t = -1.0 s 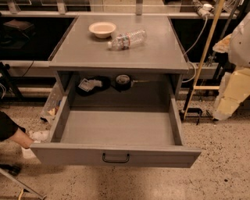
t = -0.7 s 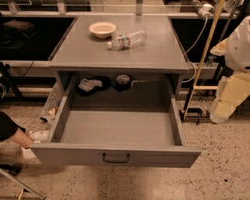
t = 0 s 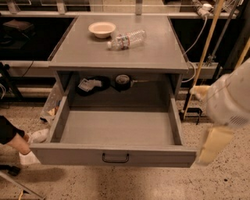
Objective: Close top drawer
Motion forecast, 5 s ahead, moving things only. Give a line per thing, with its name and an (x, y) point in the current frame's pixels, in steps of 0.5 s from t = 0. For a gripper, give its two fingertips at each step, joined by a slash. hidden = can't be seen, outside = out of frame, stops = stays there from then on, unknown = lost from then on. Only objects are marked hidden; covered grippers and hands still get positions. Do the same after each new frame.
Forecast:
gray drawer with black handle: (118, 121) (118, 121) (118, 121) (118, 121) (119, 117) (119, 110) (119, 104) (120, 99) (120, 97) (121, 92) (121, 88)
robot gripper: (201, 164)/(191, 91) (196, 194)/(184, 133) (195, 198)/(183, 169) (185, 198)/(176, 172) (175, 198)/(170, 160) (161, 196)/(161, 147) (145, 188)/(150, 138) (138, 180)/(143, 131) (135, 166)/(139, 120) (134, 162)/(139, 116) (128, 154)/(133, 109)

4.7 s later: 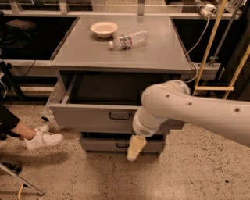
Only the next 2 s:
gray drawer with black handle: (121, 92) (120, 87) (120, 83) (120, 79) (120, 76)
robot gripper: (131, 160)/(137, 114) (126, 151)/(131, 106) (126, 143)/(131, 101) (128, 137)/(133, 96) (130, 131)/(136, 91)

